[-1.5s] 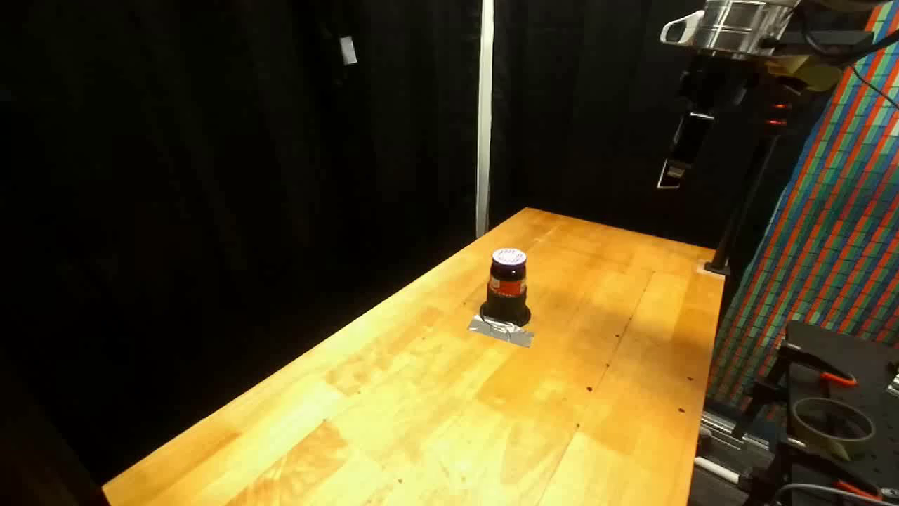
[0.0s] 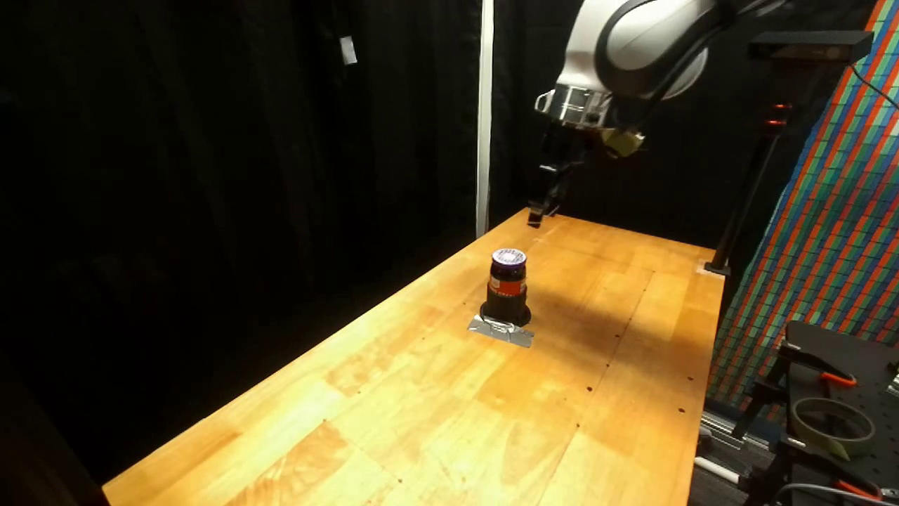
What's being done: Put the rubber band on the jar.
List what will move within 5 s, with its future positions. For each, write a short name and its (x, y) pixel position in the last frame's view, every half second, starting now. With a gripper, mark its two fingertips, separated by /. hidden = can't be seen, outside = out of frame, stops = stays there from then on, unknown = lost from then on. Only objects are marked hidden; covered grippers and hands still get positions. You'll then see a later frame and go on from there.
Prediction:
thin rubber band: (541, 215) (512, 236) (489, 256) (493, 260) (497, 262) (506, 265) (517, 268) stops
gripper: (548, 214)/(534, 226) (500, 236)/(483, 247) (499, 255)/(482, 267) (504, 259)/(487, 272) (509, 257)/(490, 275) (518, 250)/(497, 271) (540, 261)/(520, 283) (552, 269)/(531, 291) (541, 273)/(520, 292) (537, 271)/(521, 285) (536, 275)/(532, 278)

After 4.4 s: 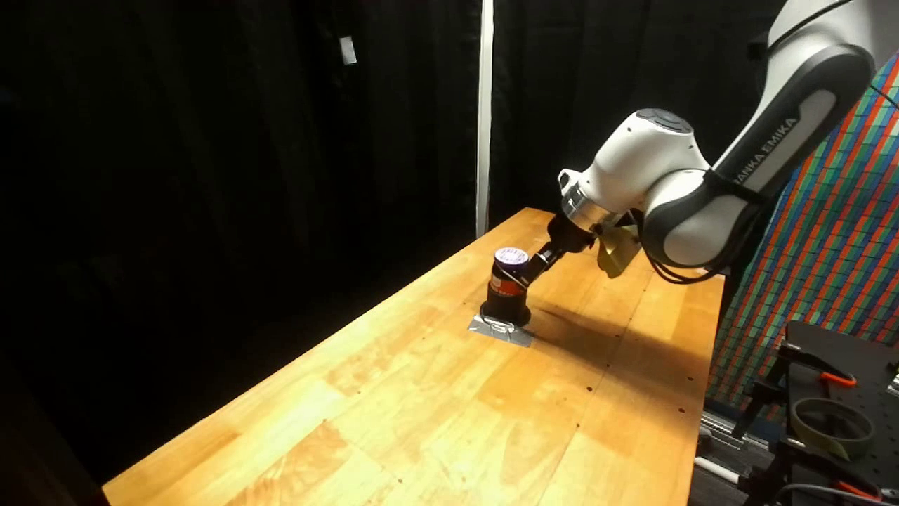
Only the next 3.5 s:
gripper: (539, 270)/(520, 287) (536, 274)/(529, 279) (544, 273)/(540, 276) (552, 281)/(548, 284) (545, 270)/(541, 273) (545, 258)/(540, 261) (570, 221)/(551, 235) (567, 180)/(541, 198)

